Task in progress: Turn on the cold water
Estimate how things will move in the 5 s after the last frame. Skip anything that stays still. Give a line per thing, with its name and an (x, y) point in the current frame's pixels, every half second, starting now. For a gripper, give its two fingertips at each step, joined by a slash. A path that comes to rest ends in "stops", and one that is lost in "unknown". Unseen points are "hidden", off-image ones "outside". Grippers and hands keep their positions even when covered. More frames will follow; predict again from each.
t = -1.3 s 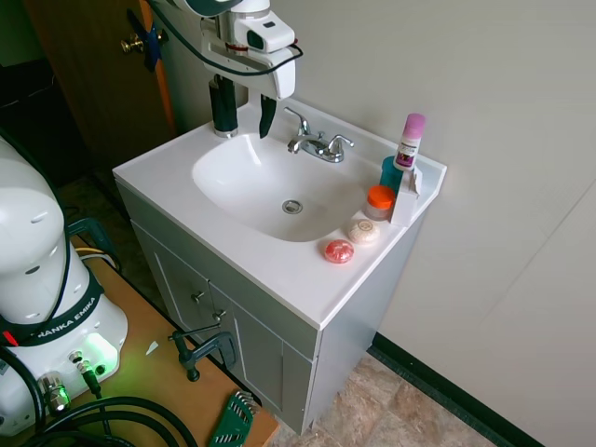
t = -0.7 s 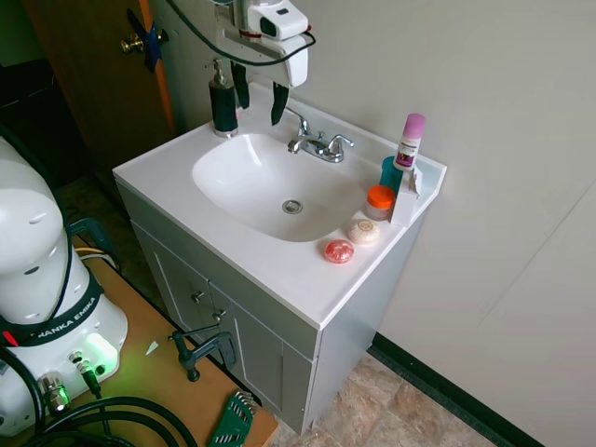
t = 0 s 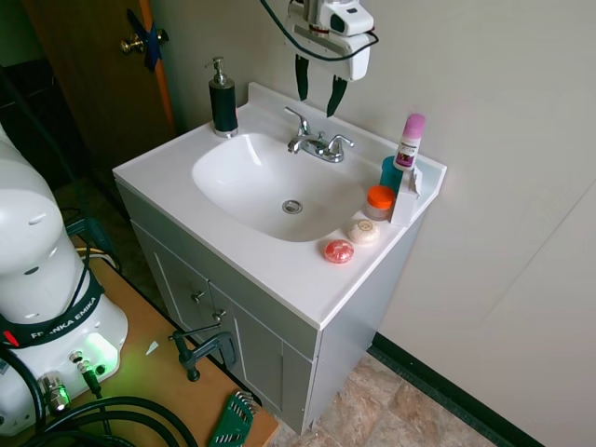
gripper: (328, 111)/(302, 94) (349, 121)/(325, 105) (361, 127)/(337, 111) (369, 123)/(345, 107) (373, 129)/(348, 114) (372, 127)/(347, 111) (337, 143)/(313, 124) (350, 146)/(328, 128) (364, 149)/(344, 134) (376, 142)/(356, 127) (374, 154)/(355, 140)

